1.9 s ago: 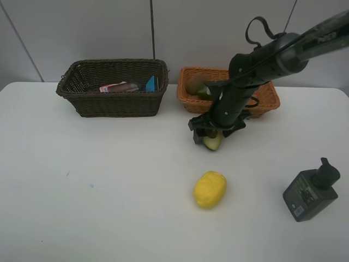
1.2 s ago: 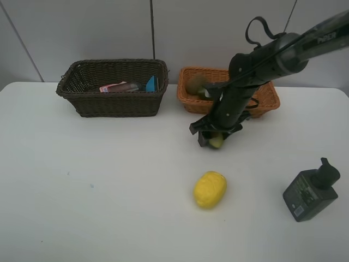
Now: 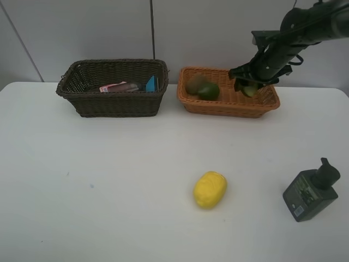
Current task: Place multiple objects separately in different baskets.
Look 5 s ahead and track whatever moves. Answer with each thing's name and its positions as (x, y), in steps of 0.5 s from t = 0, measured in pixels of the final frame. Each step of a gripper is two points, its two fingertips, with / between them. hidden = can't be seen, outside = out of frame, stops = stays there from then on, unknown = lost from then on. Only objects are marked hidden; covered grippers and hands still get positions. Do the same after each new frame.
halved avocado: (250, 88) (252, 88) (242, 95) stops
black gripper: (237, 91)/(260, 89) (242, 89)/(266, 87) (248, 87)/(281, 85) (277, 98)/(319, 99) (302, 158)/(345, 160) (315, 187)/(348, 189) (312, 193)/(348, 194) (299, 187)/(348, 189) (293, 186)/(341, 187) (293, 186)/(329, 187) (296, 190)/(326, 190)

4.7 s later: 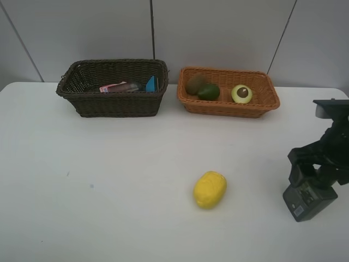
dark pump bottle: (311, 191) (311, 191) (313, 192) (283, 140) (219, 61) (157, 71) (150, 78) (144, 83) (141, 87) stops
brown tube: (124, 88) (124, 88) (124, 88) (124, 88) (124, 88) (124, 88) (122, 88) (117, 89) (106, 90) stops
black gripper: (293, 186)/(325, 187) (297, 193)/(326, 193) (302, 199)/(329, 198) (273, 145)/(298, 145) (211, 66)/(233, 67) (151, 73)/(167, 71) (147, 73)/(171, 69) (150, 55)/(183, 51) (161, 15)/(204, 13) (191, 130)/(234, 124) (189, 178)/(234, 181)

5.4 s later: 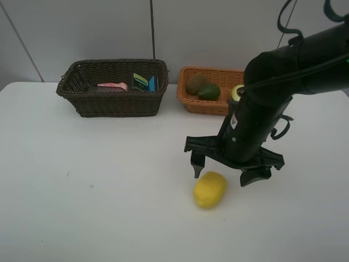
halved avocado: (242, 94) hidden (242, 94) hidden hidden (241, 94) (238, 93) (232, 91) stops
yellow lemon: (210, 189) (209, 189) (209, 190) (208, 168) (206, 132) (244, 92) (256, 93) (258, 96) stops
black gripper: (196, 178)/(242, 186) (182, 180)/(225, 196) (181, 192)/(222, 209) (183, 175)/(220, 188) (185, 141)/(216, 150) (228, 99)/(255, 100) (242, 99)/(269, 96) (246, 100)/(277, 96) outside outside outside

